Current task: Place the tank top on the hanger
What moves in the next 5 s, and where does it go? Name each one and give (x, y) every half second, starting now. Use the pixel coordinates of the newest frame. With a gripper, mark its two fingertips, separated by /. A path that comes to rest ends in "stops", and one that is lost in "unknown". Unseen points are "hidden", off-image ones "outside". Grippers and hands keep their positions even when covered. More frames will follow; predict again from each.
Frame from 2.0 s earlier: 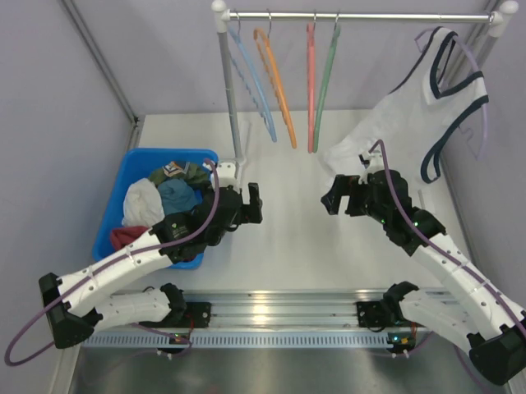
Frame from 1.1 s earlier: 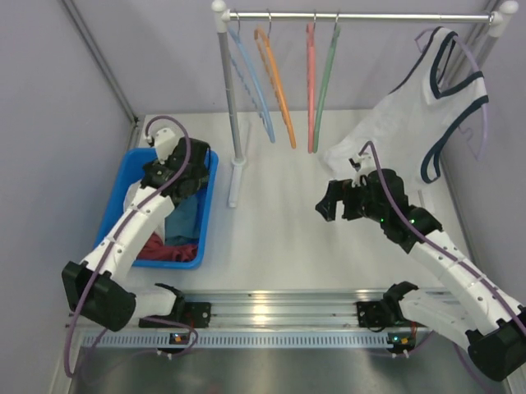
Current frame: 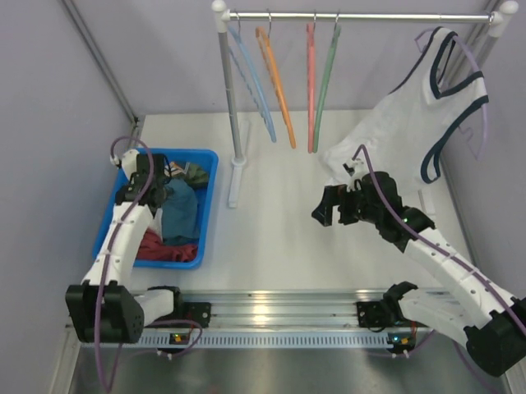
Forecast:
white thin-strap tank top: (144, 206) (160, 189) (189, 170) (238, 197) (274, 214) (290, 223) stops
robot's left gripper: (154, 199)/(154, 199) (153, 151)/(153, 151) (167, 123)/(167, 123) (258, 160)/(258, 160) (284, 189)/(284, 189) (251, 210)/(254, 209) (251, 210)/(263, 211) (276, 228)/(287, 234) (279, 237)/(288, 244) (281, 243)/(284, 245) (279, 245)/(279, 245)
robot's right gripper: (313, 214)/(337, 208) (311, 207)/(335, 201) (313, 203)/(338, 198) (322, 199)/(348, 193) (332, 205)/(359, 200) (329, 239)/(344, 237) (327, 243)/(337, 243) (327, 242)/(337, 242) (326, 242)/(336, 242) stops

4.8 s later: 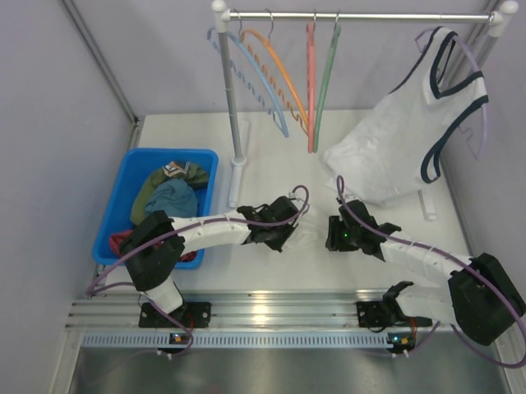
white thin-strap tank top: (291, 224) (295, 224) (293, 218) (298, 208) (299, 205) (298, 213) (297, 221) stops
robot's left gripper: (281, 245)/(281, 245) (278, 238)/(278, 238) (264, 202)/(264, 202) (245, 164)/(245, 164) (243, 155)/(243, 155) (249, 244)/(249, 244) (249, 238)/(249, 238) (236, 253)/(242, 252) (237, 239)/(248, 238) (240, 228)/(251, 228) (240, 229)/(252, 229)
robot's right gripper: (327, 244)/(336, 244) (328, 239)/(328, 239) (336, 201)/(336, 201) (360, 147)/(360, 147) (361, 125)/(362, 125) (346, 243)/(346, 243) (342, 225)/(342, 225) (346, 236)/(354, 237) (343, 188)/(363, 191) (350, 85)/(376, 89) (330, 61)/(357, 63)

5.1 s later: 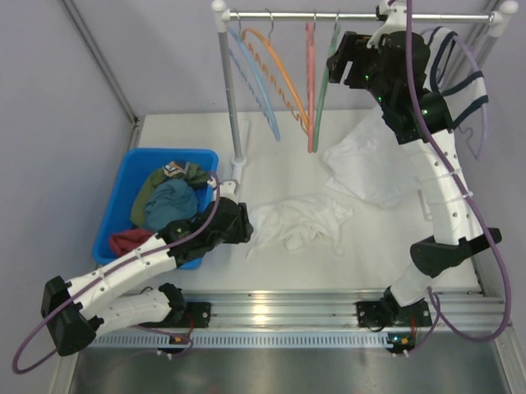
green hanger: (326, 85) (327, 83) (336, 79) (340, 78) (340, 79) (344, 80) (346, 76) (354, 69) (370, 119) (361, 187) (354, 224)
robot's left gripper: (240, 229)/(252, 229) (240, 229)/(252, 229) (241, 229)/(252, 230) (241, 229)/(253, 230) (242, 230)/(253, 230) (242, 230)/(253, 230) (242, 230)/(254, 230) (242, 230)/(254, 231) (243, 233)/(254, 234) (247, 247)/(258, 249) (249, 248)/(257, 250)
robot's right gripper: (328, 61)/(356, 62) (323, 68)/(349, 68) (334, 73)/(349, 72) (338, 75)/(346, 74) (335, 81)/(343, 80) (341, 80)/(344, 79) (345, 72)/(349, 72) (354, 67)/(358, 66) (373, 111)/(376, 110) (361, 203)/(364, 203) (355, 219)/(357, 218)

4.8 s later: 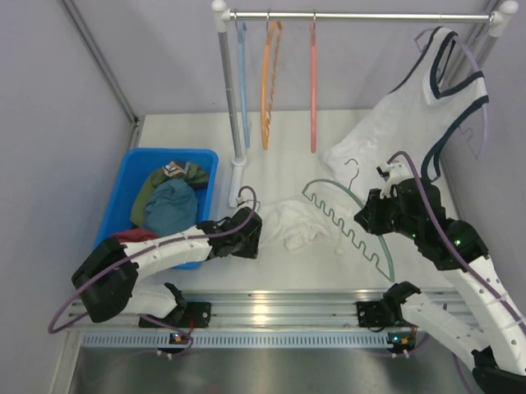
green hanger: (354, 223) (354, 225) (350, 233) (345, 242) (336, 239) (326, 233) (320, 232) (312, 232) (303, 239) (297, 238) (292, 235)
robot's left gripper: (246, 250)/(257, 252) (252, 250)/(254, 250) (260, 236)/(260, 236) (260, 219)/(260, 219) (262, 217)/(262, 217) (265, 216)/(265, 216) (266, 212)/(266, 212) (269, 228)/(269, 228) (260, 223)/(260, 223) (259, 232)/(259, 232) (258, 235)/(258, 235)
robot's right gripper: (356, 216)/(359, 216) (356, 219)/(358, 219) (355, 234)/(357, 233) (353, 240)/(355, 238) (344, 241)/(346, 240) (333, 233)/(335, 232) (327, 234)/(328, 233) (320, 227)/(322, 226) (308, 241)/(309, 239) (303, 238)/(305, 236) (300, 237)/(301, 235)

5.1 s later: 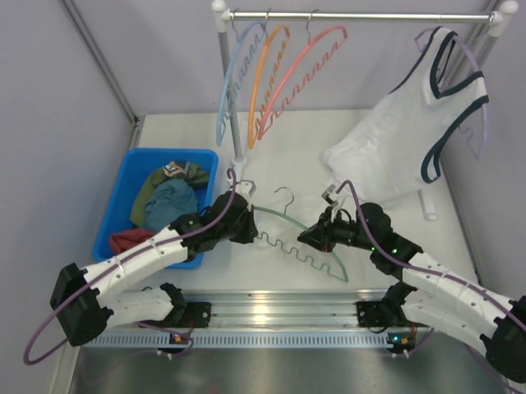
robot's left gripper: (256, 233)/(256, 233) (258, 221)/(265, 222) (257, 215)/(269, 219) (265, 209)/(278, 214) (278, 208)/(290, 214) (287, 210)/(294, 214) (292, 212)/(292, 212) (293, 213)/(293, 213) (293, 216)/(293, 216) (292, 220)/(292, 220) (292, 220)/(292, 220)
robot's right gripper: (298, 237)/(299, 235) (297, 237)/(299, 235) (296, 238)/(297, 236) (296, 239)/(297, 237) (296, 239)/(297, 238) (296, 240)/(297, 239) (297, 239)/(299, 238) (299, 243)/(309, 234) (309, 227)/(324, 222) (318, 234)/(325, 233) (317, 247)/(324, 246)

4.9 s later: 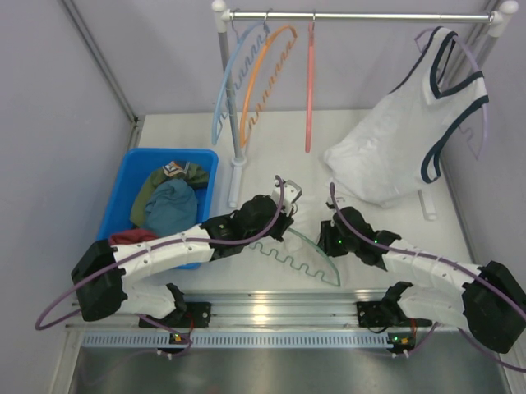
green hanger: (286, 241) (286, 243) (285, 244) (284, 240) (281, 229) (278, 222) (275, 217) (277, 215) (282, 217) (287, 219) (289, 220)
robot's left gripper: (292, 220)/(292, 220) (293, 221)/(293, 221) (292, 224)/(292, 224) (290, 221)/(290, 221) (285, 205)/(285, 205) (279, 198)/(279, 198) (278, 193)/(278, 193) (281, 190)/(281, 190) (293, 194)/(293, 194) (301, 197)/(301, 197) (303, 195)/(303, 195)
robot's right gripper: (317, 248)/(324, 246) (317, 251)/(324, 250) (311, 252)/(319, 250) (320, 247)/(321, 247) (336, 235)/(336, 235) (341, 235)/(342, 235) (342, 234)/(342, 234) (338, 223)/(338, 223) (333, 211)/(333, 211) (329, 200)/(330, 200) (325, 199)/(333, 198)

